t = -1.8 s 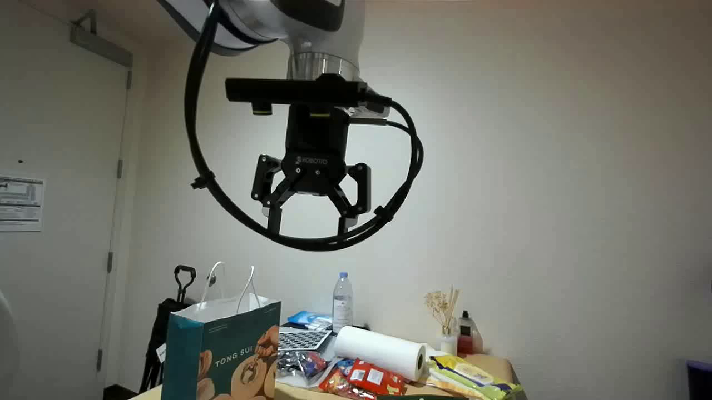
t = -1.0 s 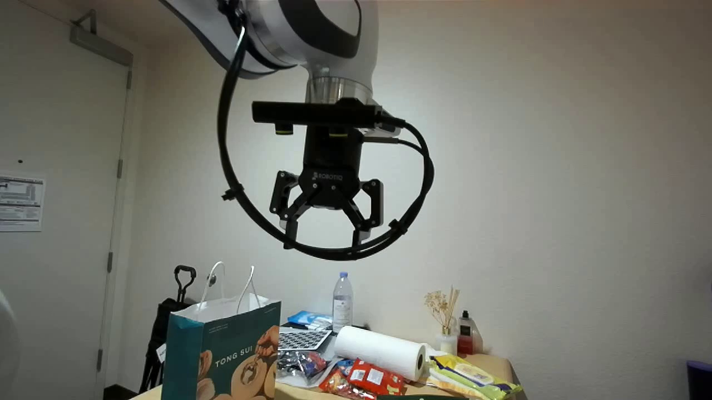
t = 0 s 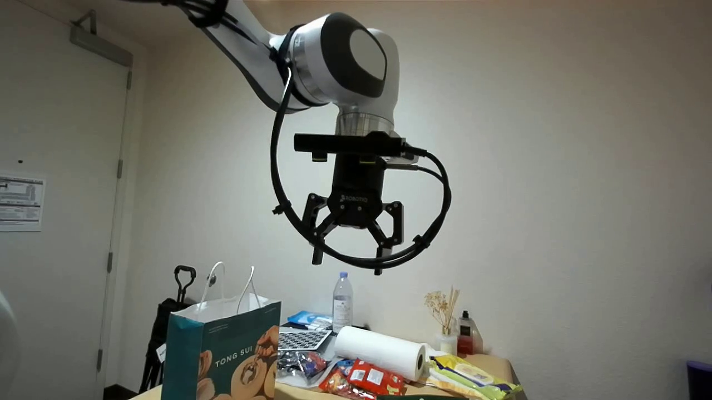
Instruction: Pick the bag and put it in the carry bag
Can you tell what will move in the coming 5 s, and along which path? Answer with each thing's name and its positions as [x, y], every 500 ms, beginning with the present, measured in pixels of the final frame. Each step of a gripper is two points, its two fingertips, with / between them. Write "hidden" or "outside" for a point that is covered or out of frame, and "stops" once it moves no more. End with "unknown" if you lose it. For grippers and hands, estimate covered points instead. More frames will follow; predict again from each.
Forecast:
gripper: [377, 275]/[320, 266] [380, 332]/[329, 314] [391, 375]/[342, 352] [399, 373]/[354, 350] [437, 390]/[398, 366] [441, 395]/[402, 371] outside/[422, 387] outside/[394, 393] outside/[396, 398] outside outside

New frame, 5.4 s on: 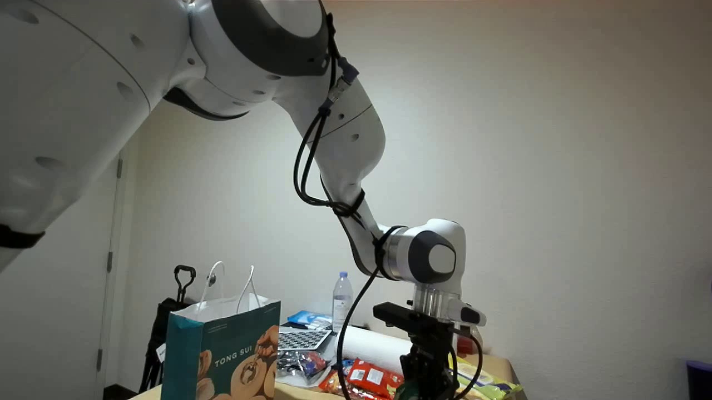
green snack bag: [415, 396] [389, 365] [367, 338] [360, 330] [339, 300] [329, 281] [318, 263] [289, 239] [265, 235] [253, 245] [241, 260]
gripper: outside [396, 377]/[395, 377] [369, 319]/[368, 319] [367, 318]/[366, 318] [341, 285]/[341, 285] [329, 259]/[329, 259] [323, 252]/[322, 252] [285, 220]/[285, 220] [264, 220]/[264, 220] [260, 224]/[260, 224] [238, 247]/[237, 247]

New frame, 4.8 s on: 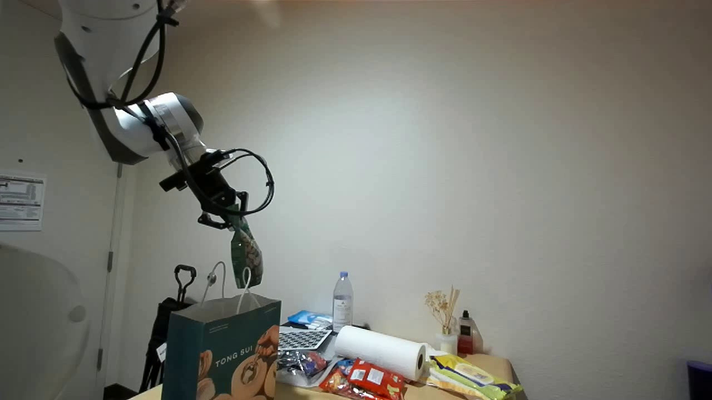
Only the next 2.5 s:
green snack bag: [246, 251] [234, 271] [236, 275] [237, 304] hidden hidden
gripper: [246, 237]/[245, 237] [236, 255]/[235, 255] [238, 255]/[237, 255] [244, 252]/[235, 257] [252, 242]/[227, 255] [258, 233]/[226, 251]

